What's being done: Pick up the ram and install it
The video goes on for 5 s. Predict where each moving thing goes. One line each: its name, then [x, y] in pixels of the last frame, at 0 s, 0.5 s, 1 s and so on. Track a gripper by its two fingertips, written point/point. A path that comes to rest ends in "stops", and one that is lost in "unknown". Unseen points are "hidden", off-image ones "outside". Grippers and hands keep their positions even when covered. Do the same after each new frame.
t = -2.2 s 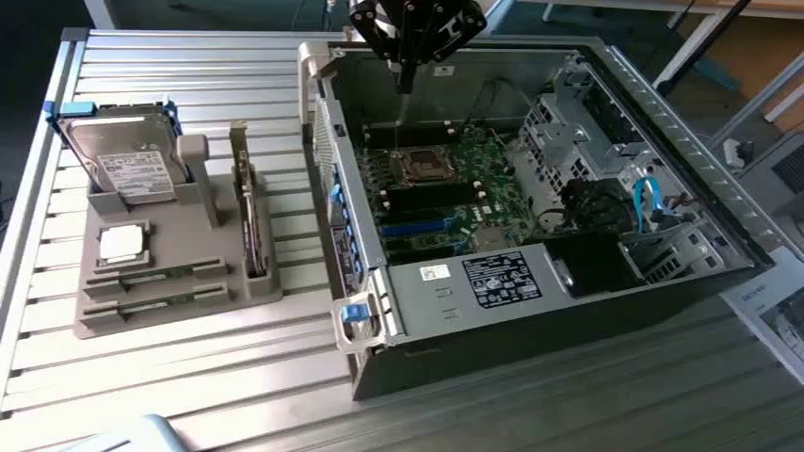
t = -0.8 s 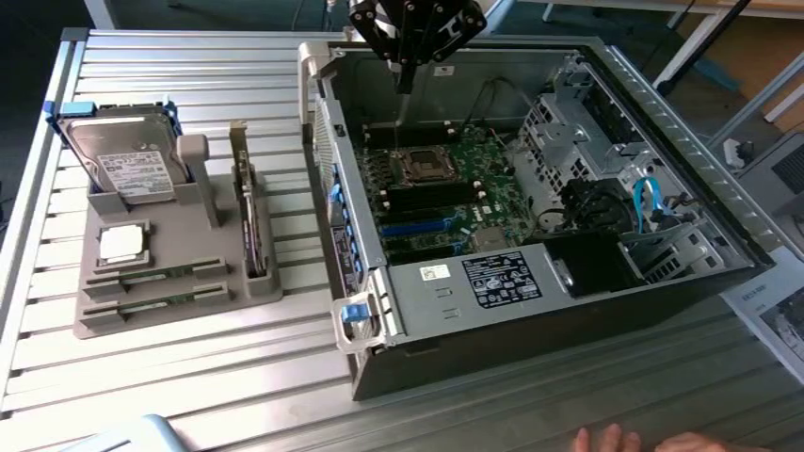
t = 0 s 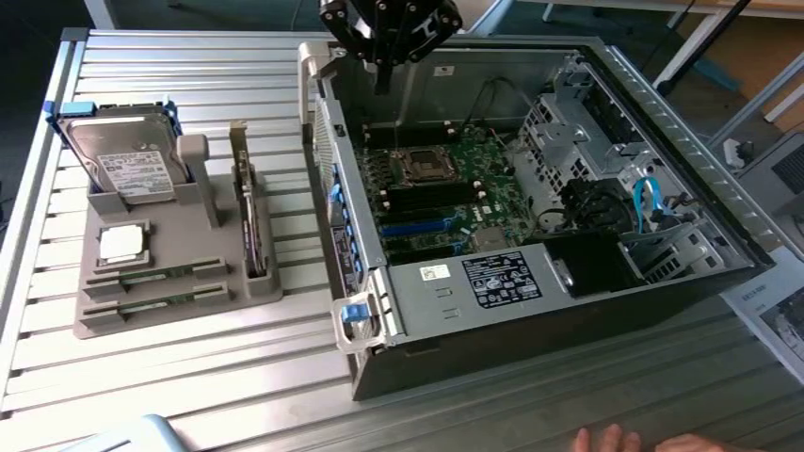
gripper: [353, 137]/[352, 137] [339, 137]/[338, 137] [320, 136]/[320, 136] [305, 136]/[305, 136] [293, 135]/[292, 135] [282, 135]/[281, 135] [270, 135]/[269, 134] [257, 134]/[256, 134] [243, 134]/[243, 134] [230, 133]/[230, 133] [212, 133]/[211, 133]

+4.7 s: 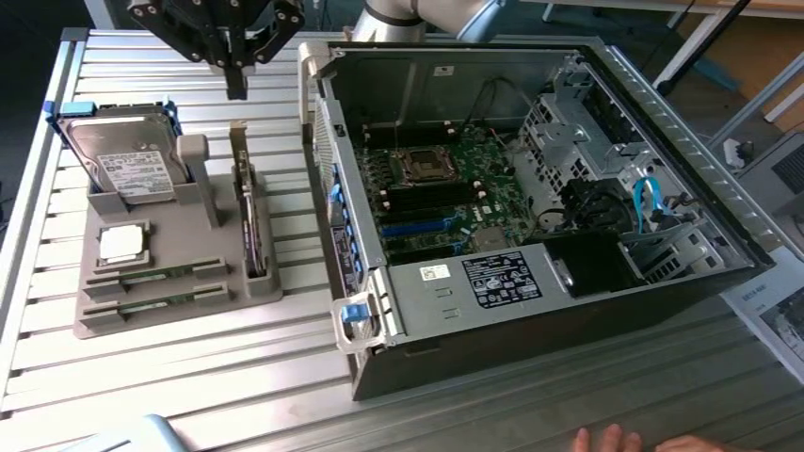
gripper: [224, 133]/[224, 133] [205, 133]/[204, 133] [189, 132]/[188, 132] [180, 132]/[180, 132] [176, 132]/[175, 132] [172, 133]/[172, 133] [169, 133]/[168, 133] [167, 134]/[166, 133] [151, 133]/[150, 133] [136, 133]/[136, 132] [136, 133]/[135, 132]

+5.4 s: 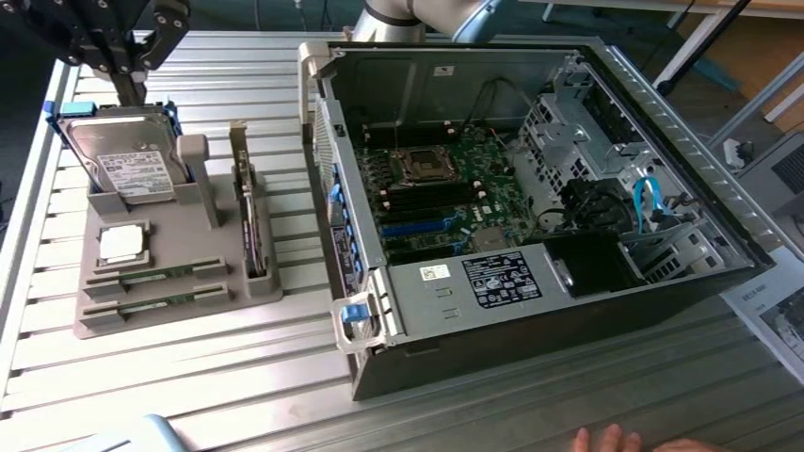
gripper: [135, 133]/[135, 133] [132, 137]/[131, 136] [125, 143]/[124, 143] [119, 149]/[119, 149] [112, 157]/[112, 157] [104, 166]/[104, 166] [99, 172]/[99, 172] stops

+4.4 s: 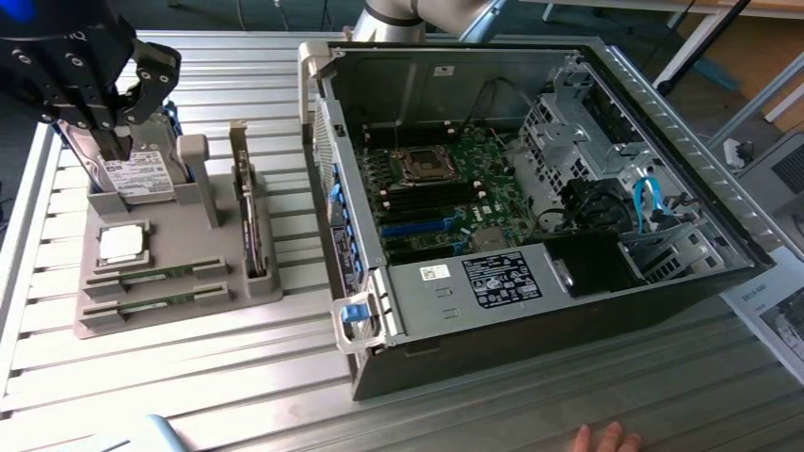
gripper: [99, 172]/[99, 172] [98, 172]/[98, 172] [96, 172]/[95, 172] [92, 172]/[92, 172] [89, 172]/[89, 172] [87, 172]/[86, 172] [84, 173]/[83, 173] stops

